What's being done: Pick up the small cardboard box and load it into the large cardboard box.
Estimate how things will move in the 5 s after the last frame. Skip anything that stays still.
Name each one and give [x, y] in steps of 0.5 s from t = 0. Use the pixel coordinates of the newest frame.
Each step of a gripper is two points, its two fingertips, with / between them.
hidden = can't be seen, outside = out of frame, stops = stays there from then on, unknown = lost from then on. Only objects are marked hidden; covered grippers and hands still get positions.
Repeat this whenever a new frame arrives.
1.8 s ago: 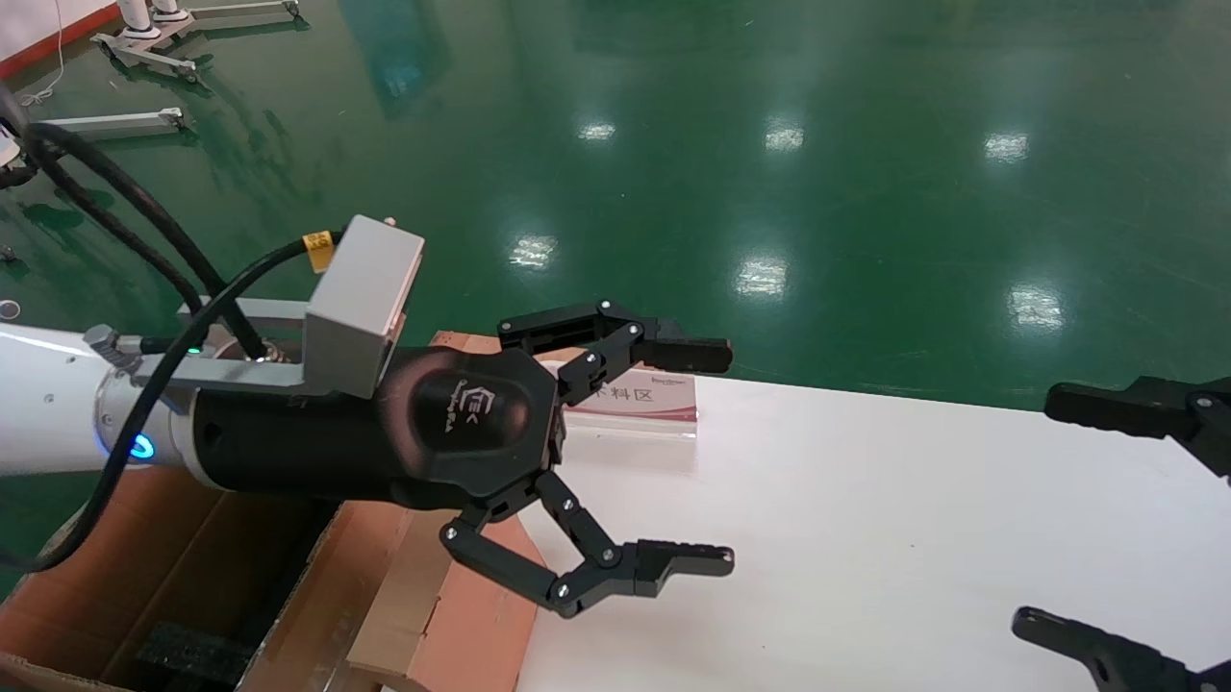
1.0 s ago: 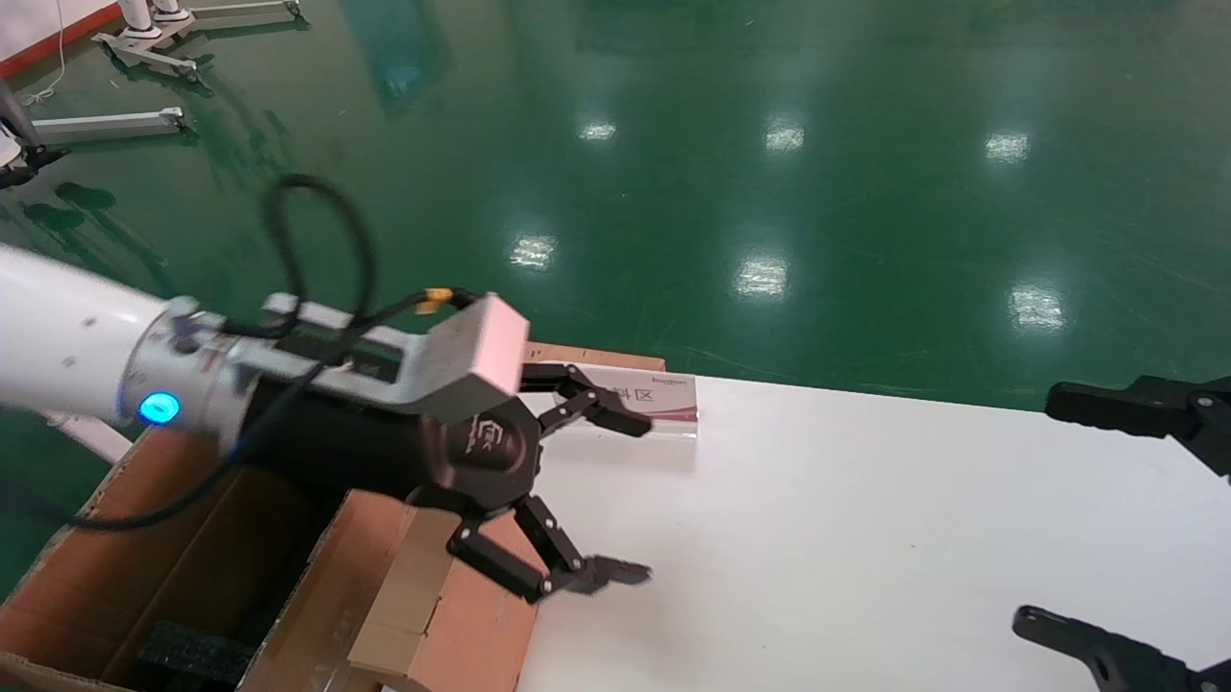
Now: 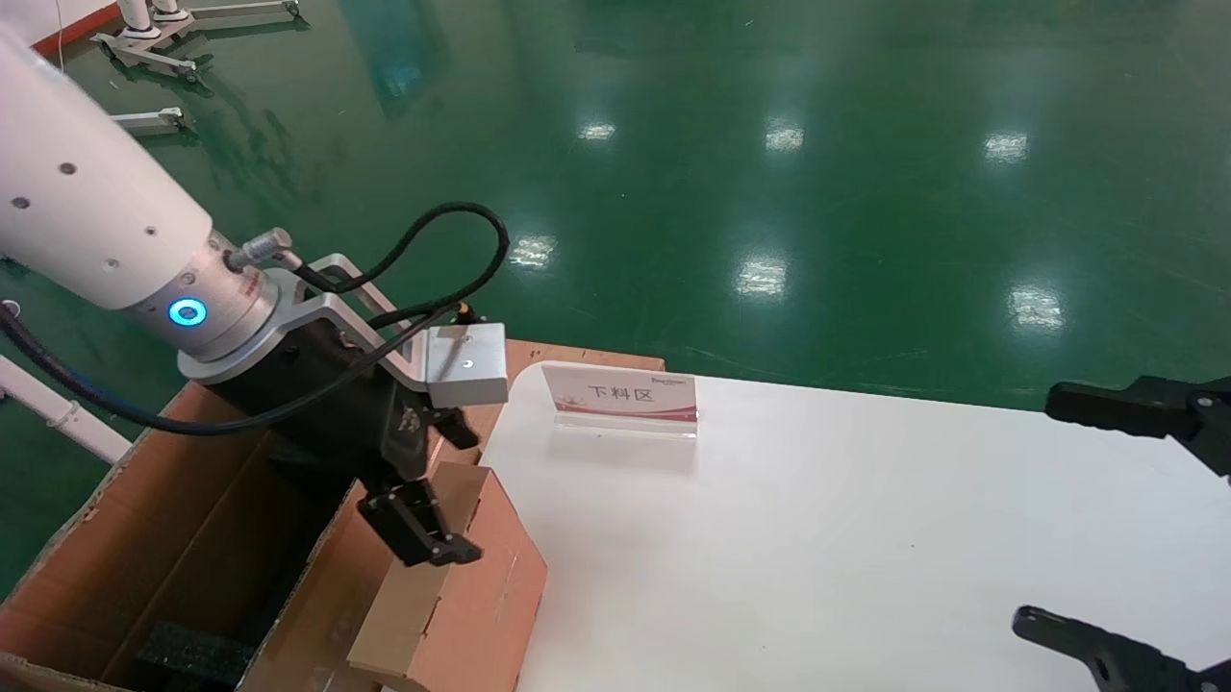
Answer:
small cardboard box: [456, 592] [456, 592] [462, 592] [457, 589] [453, 585] [449, 581] [445, 576] [440, 570] [422, 548] [349, 462] [276, 376]
robot's left gripper: [483, 573]/[494, 477] [425, 642]/[427, 544] [435, 665]/[430, 568] [440, 638]/[429, 548] [436, 628]/[422, 543] [437, 630]/[423, 547] [435, 626]/[424, 555] [434, 613]/[428, 574] [433, 604]/[430, 583] [456, 534]/[451, 516] [361, 405]/[353, 390]
robot's right gripper: [1177, 653]/[1194, 441] [1177, 653]/[1194, 441] [1177, 653]/[1194, 441] [1177, 653]/[1194, 441] [1177, 653]/[1194, 441] [1177, 652]/[1194, 441] [1163, 634]/[1180, 448] [1136, 584]/[1149, 474] [1126, 541]/[1131, 506] [1126, 537]/[1130, 509] [1132, 570]/[1142, 483]

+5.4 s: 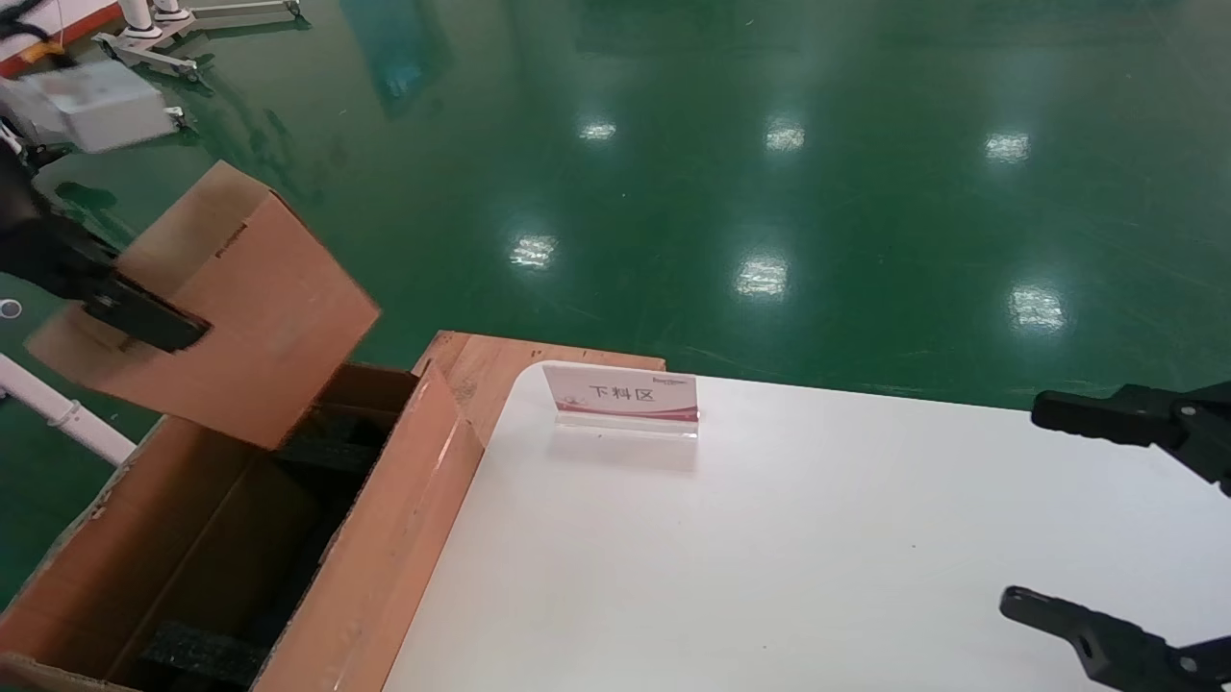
small cardboard box: [217, 308] [154, 389] [107, 465] [126, 497] [157, 495] [162, 491] [168, 493] [173, 487] [176, 485] [172, 499] [170, 509]
robot's left gripper: [248, 366]/[239, 354] [143, 445]/[135, 437] [105, 492]/[97, 485] [142, 510]/[134, 504] [167, 501]/[159, 496] [166, 498]/[157, 494] [178, 495]/[170, 491] [184, 481]/[175, 477] [171, 499]/[162, 495] [165, 519]/[156, 515] [167, 522]/[154, 516]
robot's right gripper: [1151, 613]/[1166, 457] [1173, 647]/[1190, 443] stops

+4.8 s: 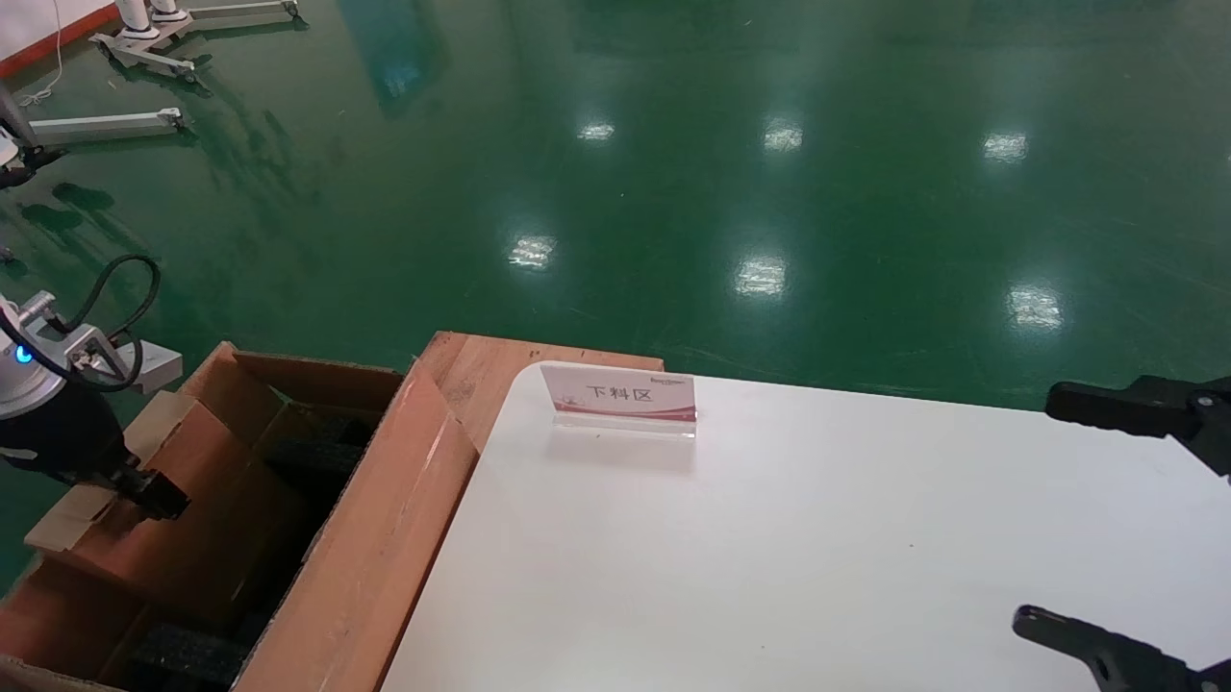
small cardboard box: [169, 507] [188, 521] [259, 558] stops
robot's left gripper: [166, 521]/[156, 517] [171, 523]/[148, 513] [207, 491]/[162, 466] [354, 428]/[317, 385] [478, 440]/[453, 388] [631, 523]/[619, 451] [743, 583]/[741, 475] [775, 599]/[783, 444] [729, 585]/[738, 396] stops

